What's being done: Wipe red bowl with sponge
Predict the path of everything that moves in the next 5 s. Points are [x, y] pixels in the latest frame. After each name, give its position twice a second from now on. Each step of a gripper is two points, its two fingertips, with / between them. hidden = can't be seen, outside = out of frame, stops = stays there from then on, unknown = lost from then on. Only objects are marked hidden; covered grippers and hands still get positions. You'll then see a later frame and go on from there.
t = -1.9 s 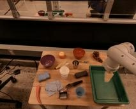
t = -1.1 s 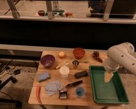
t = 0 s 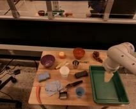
robot's right gripper: [106, 81]/[101, 65] [105, 81]/[100, 65] [93, 86]/[86, 69] [87, 88]/[79, 71] [87, 88]/[78, 71] [71, 87]/[61, 69] [52, 84]/[41, 68] [48, 82]/[40, 69] [49, 82]/[41, 68] [48, 83]/[40, 70] [38, 86]/[30, 73]

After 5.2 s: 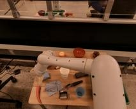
blue sponge: [44, 77] [44, 77] [44, 77] [44, 77] [44, 76] [43, 76] [43, 74] [48, 69] [55, 61] [62, 57] [62, 56]
robot's right gripper: [37, 86]/[29, 74] [41, 84]/[34, 73] [42, 84]/[35, 73] [44, 83]/[37, 72] [43, 79]/[40, 74] [42, 77]/[42, 75] [42, 74]/[41, 72] [49, 70]/[48, 68] [55, 61]/[54, 59] [62, 57]/[61, 55] [61, 57]/[61, 55]

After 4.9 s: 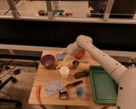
blue sponge: [62, 57] [64, 55] [73, 49] [76, 48] [79, 48] [80, 48] [80, 47] [76, 47] [74, 47] [75, 50] [79, 50]
robot's right gripper: [62, 57]/[61, 55] [64, 55]/[63, 53] [73, 50]/[73, 48] [76, 49]/[76, 47] [78, 49]/[79, 47] [80, 49]/[80, 47] [80, 48]/[80, 46] [77, 47]/[77, 46] [74, 48]/[74, 46] [75, 51]/[75, 49] [79, 51]/[79, 50]

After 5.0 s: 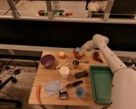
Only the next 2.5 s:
blue sponge: [79, 50] [78, 48] [78, 47] [76, 47] [74, 49] [74, 52]
robot's right gripper: [79, 51]/[79, 50] [81, 49]/[81, 48] [78, 48]/[79, 46] [76, 48]/[76, 47] [74, 49]/[74, 48] [74, 52]/[75, 51]

